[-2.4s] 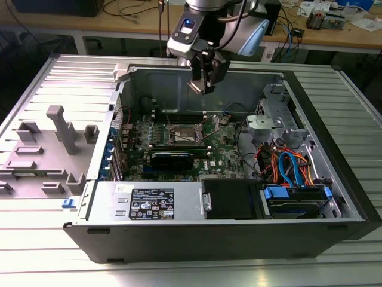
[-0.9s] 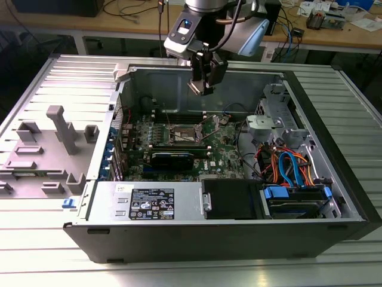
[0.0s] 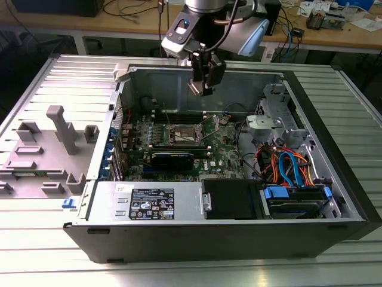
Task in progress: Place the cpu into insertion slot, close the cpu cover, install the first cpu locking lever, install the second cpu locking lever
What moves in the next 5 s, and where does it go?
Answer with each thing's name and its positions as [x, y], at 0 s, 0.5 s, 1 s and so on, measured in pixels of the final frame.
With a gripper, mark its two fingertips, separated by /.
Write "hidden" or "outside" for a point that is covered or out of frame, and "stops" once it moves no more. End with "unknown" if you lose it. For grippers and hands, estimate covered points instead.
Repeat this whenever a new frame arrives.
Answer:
silver CPU chip: [200, 87] [200, 88] [200, 88] [200, 89] [200, 90] [200, 91] [199, 92] [198, 93] [196, 94] stops
gripper: [206, 93]/[198, 82] [206, 94]/[198, 82] [206, 94]/[198, 82] [205, 95]/[199, 83] [205, 95]/[199, 84] [205, 98]/[199, 86] [204, 99]/[199, 87] [197, 102]/[194, 89] stops

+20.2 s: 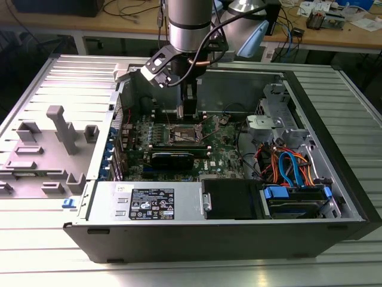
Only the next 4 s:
silver CPU chip: [187, 112] [187, 113] [187, 114] [187, 116] [187, 118] [187, 120] stops
gripper: [188, 119]/[187, 106] [188, 119]/[187, 107] [188, 121]/[187, 108] [188, 123]/[187, 110] [188, 125]/[187, 113] stops

